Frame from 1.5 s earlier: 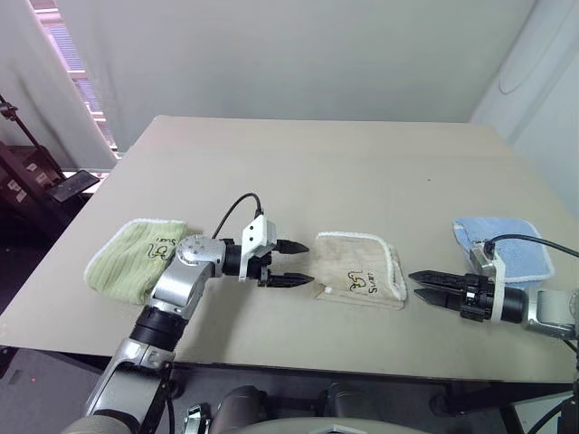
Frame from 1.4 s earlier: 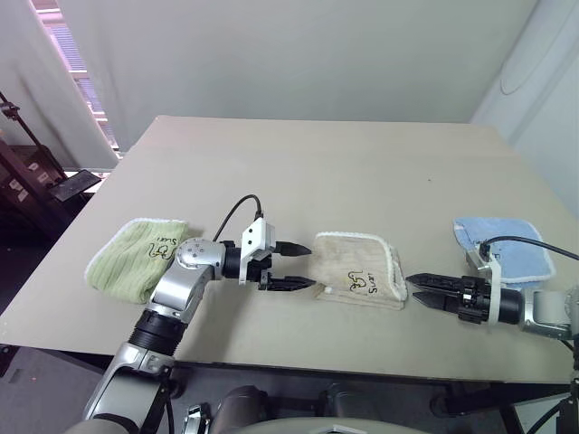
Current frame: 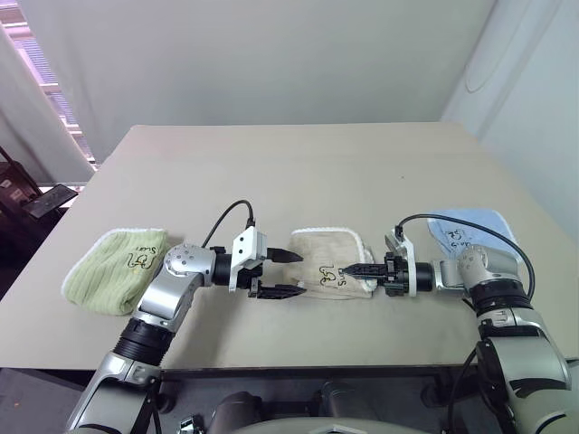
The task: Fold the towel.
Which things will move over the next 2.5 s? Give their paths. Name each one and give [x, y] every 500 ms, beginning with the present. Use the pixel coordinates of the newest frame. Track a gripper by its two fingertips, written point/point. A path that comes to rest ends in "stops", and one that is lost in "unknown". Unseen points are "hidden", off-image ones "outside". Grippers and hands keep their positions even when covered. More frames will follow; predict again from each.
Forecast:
beige towel: [329, 262] [389, 211] [463, 149] [496, 179] [502, 206] [508, 233]
left gripper: [304, 259]/[307, 290] [306, 256]/[309, 286] [308, 252]/[312, 281] [309, 248]/[313, 277] [305, 244]/[311, 271] [302, 240]/[308, 266]
right gripper: [342, 270]/[347, 274] [395, 218]/[399, 225] [462, 154]/[465, 163] [494, 181]/[493, 195] [504, 207]/[502, 226] [515, 232]/[511, 256]

